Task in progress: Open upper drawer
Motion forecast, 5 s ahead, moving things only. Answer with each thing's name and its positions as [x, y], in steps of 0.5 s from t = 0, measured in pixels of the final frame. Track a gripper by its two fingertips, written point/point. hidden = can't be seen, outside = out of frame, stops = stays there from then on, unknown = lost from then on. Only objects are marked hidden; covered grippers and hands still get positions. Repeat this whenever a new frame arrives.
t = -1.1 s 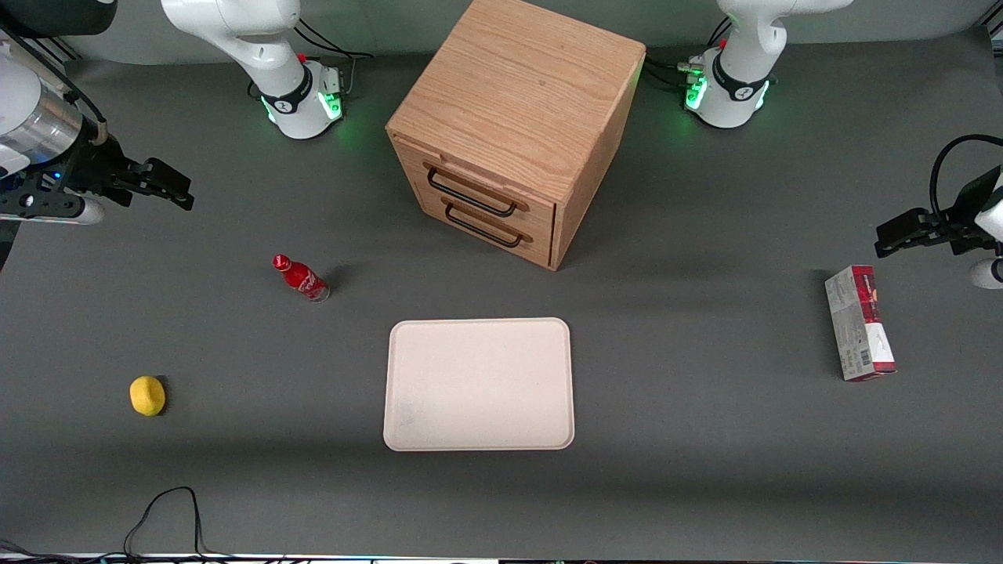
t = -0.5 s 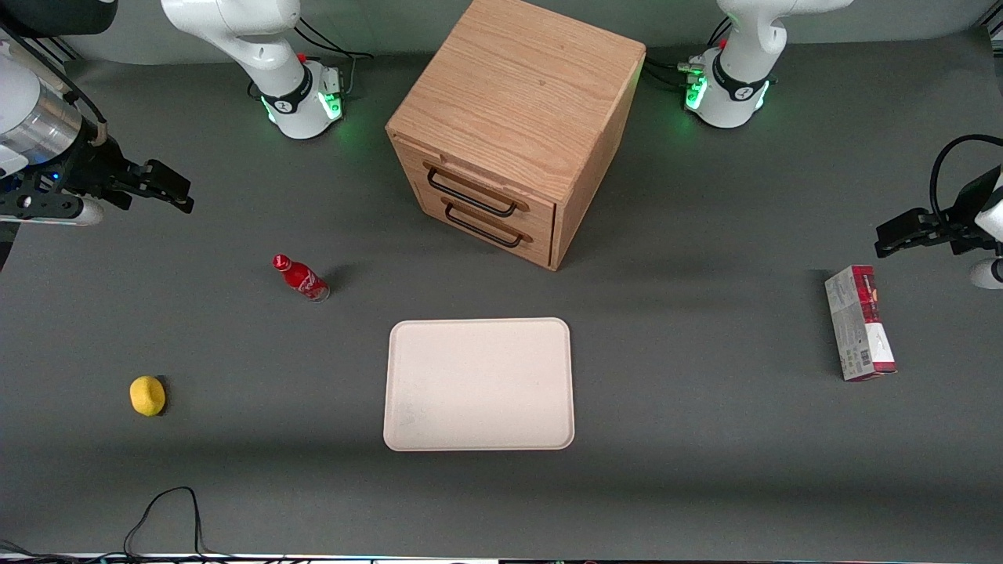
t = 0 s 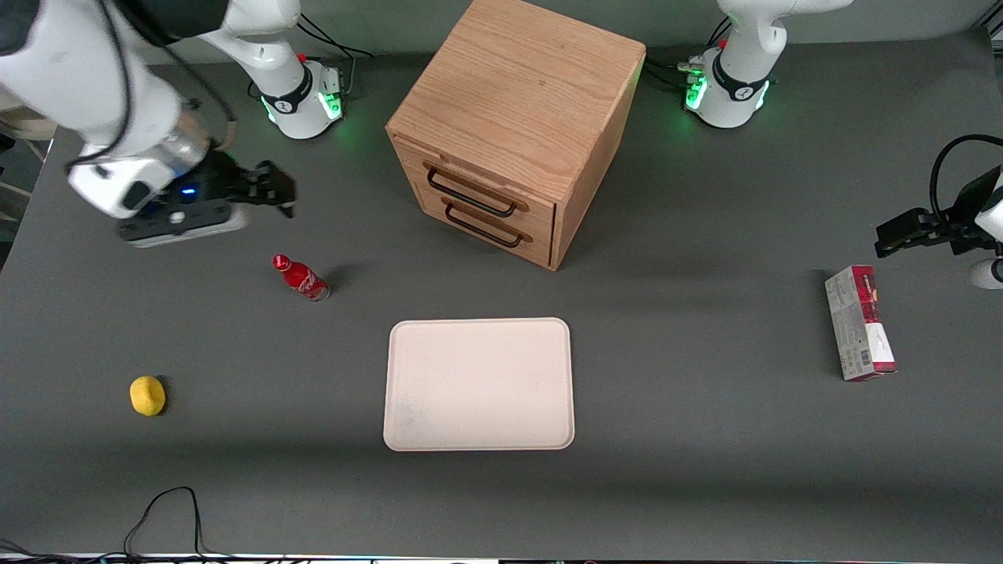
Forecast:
wooden upper drawer with black handle: [503, 132] [502, 134] [501, 136] [500, 138] [500, 138] [500, 138] [496, 145] [480, 174] [458, 216] [446, 238] [441, 249]
left gripper: [293, 213]/[293, 191] [356, 199]/[350, 181] [419, 186]/[407, 171] [467, 181]/[450, 169] [470, 200]/[453, 189] [473, 209]/[458, 200] [472, 219]/[460, 211] [452, 248]/[441, 240] [413, 289]/[402, 278] [375, 311]/[364, 297] [342, 325]/[334, 305]

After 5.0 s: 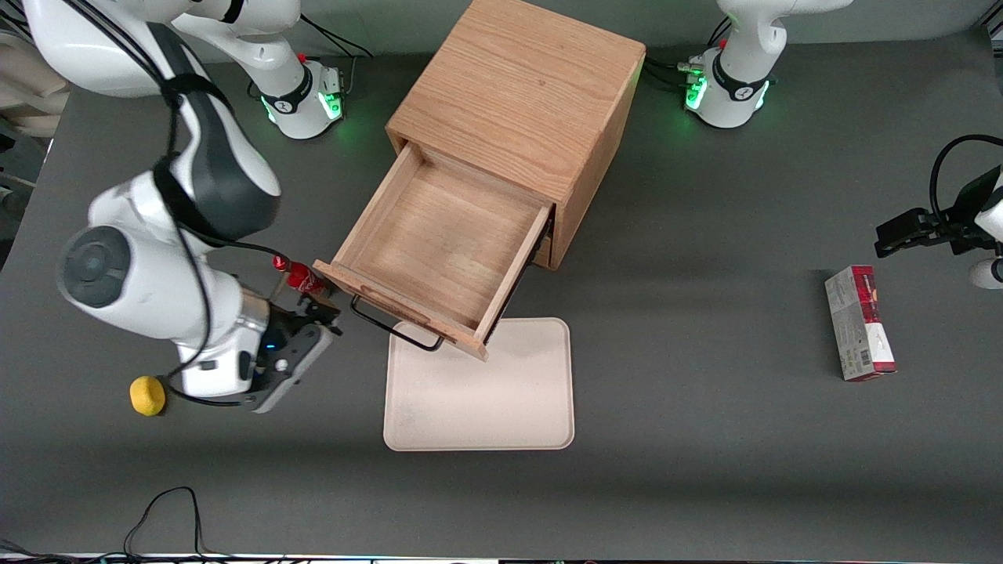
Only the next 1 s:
left gripper: [340, 326]/[332, 306] [247, 280]/[243, 258] [190, 208]/[186, 186]

